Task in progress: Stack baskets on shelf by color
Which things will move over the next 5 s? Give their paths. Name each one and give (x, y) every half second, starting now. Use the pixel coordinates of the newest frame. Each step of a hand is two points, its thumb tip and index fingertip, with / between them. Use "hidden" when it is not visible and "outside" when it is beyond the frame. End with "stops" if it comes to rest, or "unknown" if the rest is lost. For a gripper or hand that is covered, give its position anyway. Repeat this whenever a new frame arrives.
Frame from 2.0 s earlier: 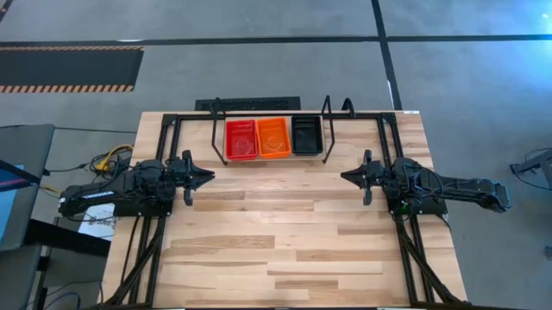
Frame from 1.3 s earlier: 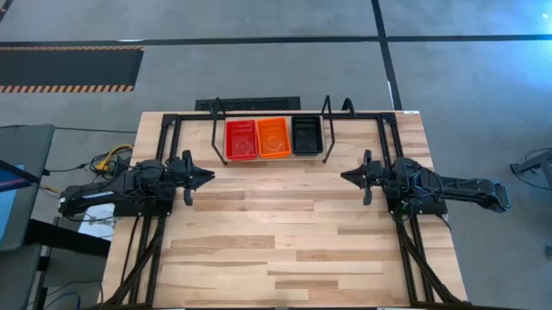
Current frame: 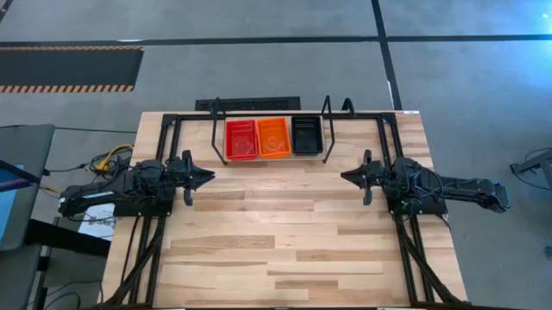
black plastic basket: (307, 135) (307, 135) (307, 135) (307, 135) (307, 135) (272, 212) (274, 219) (312, 210) (316, 220) (317, 258) hidden
black perforated basket: (307, 137) (307, 137) (307, 137) (307, 137) (307, 137) (272, 213) (274, 220) (277, 219) (274, 227) (257, 257) hidden
hand on the left: outside outside outside (288, 265)/(280, 263) outside (273, 238)/(259, 220) (271, 242)/(256, 222) (276, 243)/(274, 234) (272, 252)/(277, 245) (251, 281)/(254, 275) outside
hand on the right: outside outside outside (304, 274)/(299, 255) (304, 157)/(303, 146) (270, 237)/(266, 227) (273, 245)/(269, 235) (308, 235)/(305, 226) (313, 243)/(311, 235) (310, 276)/(310, 262) (237, 164)/(233, 152)

